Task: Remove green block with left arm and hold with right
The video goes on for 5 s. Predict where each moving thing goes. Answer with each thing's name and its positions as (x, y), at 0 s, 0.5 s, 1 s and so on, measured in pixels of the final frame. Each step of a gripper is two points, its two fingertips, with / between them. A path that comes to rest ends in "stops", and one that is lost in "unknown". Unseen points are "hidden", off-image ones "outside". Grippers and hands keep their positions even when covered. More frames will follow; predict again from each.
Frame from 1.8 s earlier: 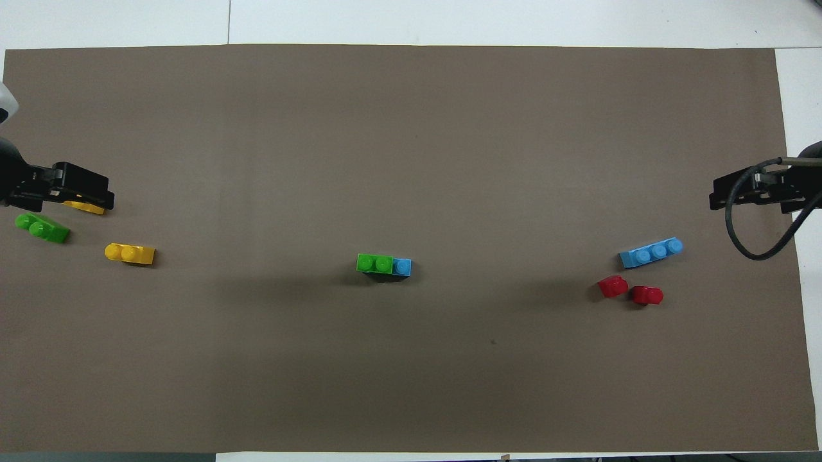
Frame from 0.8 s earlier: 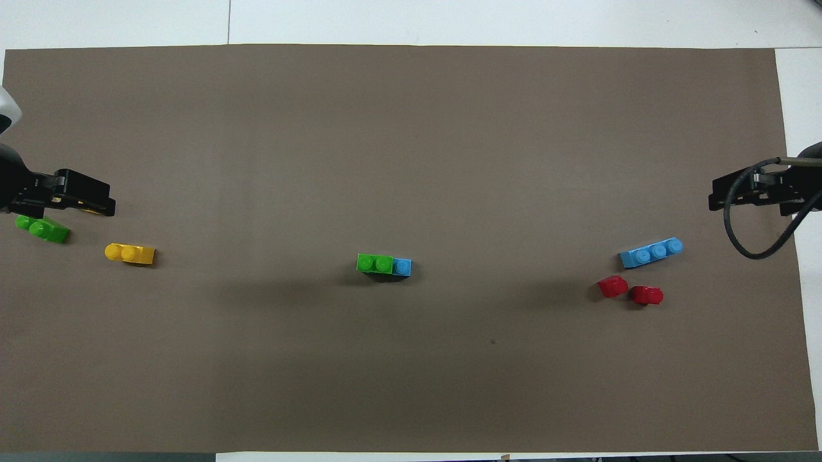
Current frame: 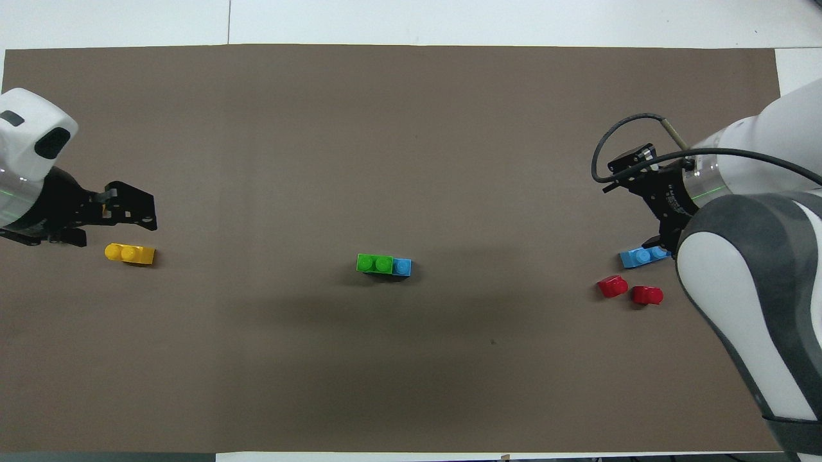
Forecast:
robot's left gripper: (147, 222)/(81, 236) (233, 233)/(176, 269) (284, 229)/(254, 285) (336, 225)/(329, 281) (351, 219)/(347, 269) (353, 219)/(351, 268) (358, 224)/(357, 272) (359, 230)/(359, 277) stops
robot's right gripper: (647, 239)/(610, 189) (570, 247)/(560, 190) (517, 254)/(516, 200) (478, 262)/(480, 211) (442, 283)/(443, 234) (415, 290)/(418, 243) (410, 290)/(412, 244) (408, 291)/(410, 246) (407, 287)/(409, 249) (406, 276)/(407, 260) (406, 276)/(407, 260)

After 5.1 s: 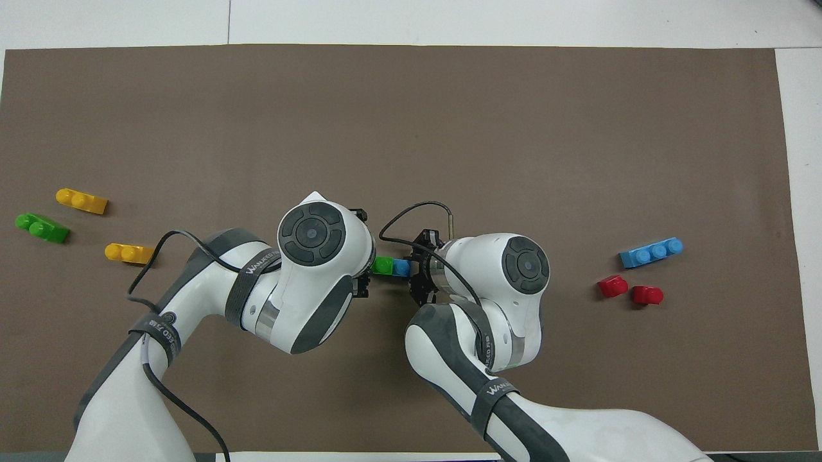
green block: (375, 264) (375, 264) (378, 260) (377, 259) (353, 244) (294, 224) (209, 214) (157, 209) (153, 201) (159, 195) (162, 194)
long blue block: (385, 267) (385, 267) (388, 263) (388, 263) (388, 263) (411, 250) (492, 227) (562, 222) (593, 226) (605, 227) (604, 228)
robot's left gripper: (363, 234)/(364, 277) (363, 234)/(364, 276) (367, 250)/(367, 268) (366, 250)/(367, 268) (347, 234)/(349, 252) (290, 217)/(290, 236) (192, 198)/(189, 217) (145, 195)/(138, 213) (143, 187)/(137, 203) (155, 180)/(148, 195) (157, 180)/(151, 195)
robot's right gripper: (406, 276)/(407, 260) (406, 276)/(407, 260) (409, 273)/(409, 257) (409, 273)/(409, 256) (409, 272)/(409, 256) (423, 266)/(422, 249) (510, 229)/(508, 211) (584, 229)/(581, 212) (616, 233)/(612, 217) stops

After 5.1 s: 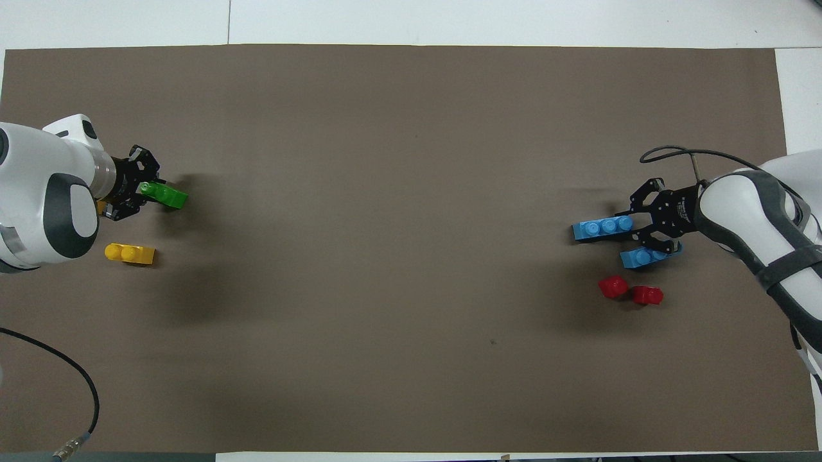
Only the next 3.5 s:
robot's left gripper: (158, 179)/(150, 196) (156, 161)/(132, 198) (136, 159)/(91, 186) (120, 178)/(63, 193) (94, 203)/(27, 213) (94, 227)/(25, 234) stops
robot's right gripper: (621, 232)/(617, 216) (627, 241)/(617, 203) (645, 233)/(632, 187) (693, 226)/(667, 177) (731, 214)/(682, 175) (746, 215)/(681, 202) (764, 209)/(697, 206) (764, 208)/(697, 206)

